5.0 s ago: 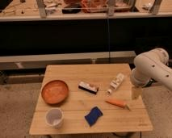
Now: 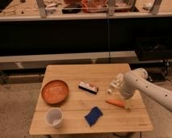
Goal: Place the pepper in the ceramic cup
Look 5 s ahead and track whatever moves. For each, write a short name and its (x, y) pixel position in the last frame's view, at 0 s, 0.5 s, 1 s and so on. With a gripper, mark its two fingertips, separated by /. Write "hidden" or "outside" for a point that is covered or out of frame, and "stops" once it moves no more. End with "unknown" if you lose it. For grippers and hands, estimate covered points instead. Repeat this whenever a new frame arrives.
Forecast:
robot's right gripper: (125, 109)/(114, 93) (124, 109)/(113, 94) (124, 110)/(113, 95) (124, 110)/(113, 95) (123, 110)/(112, 95) (122, 110)/(112, 96) (122, 111)/(111, 96) stops

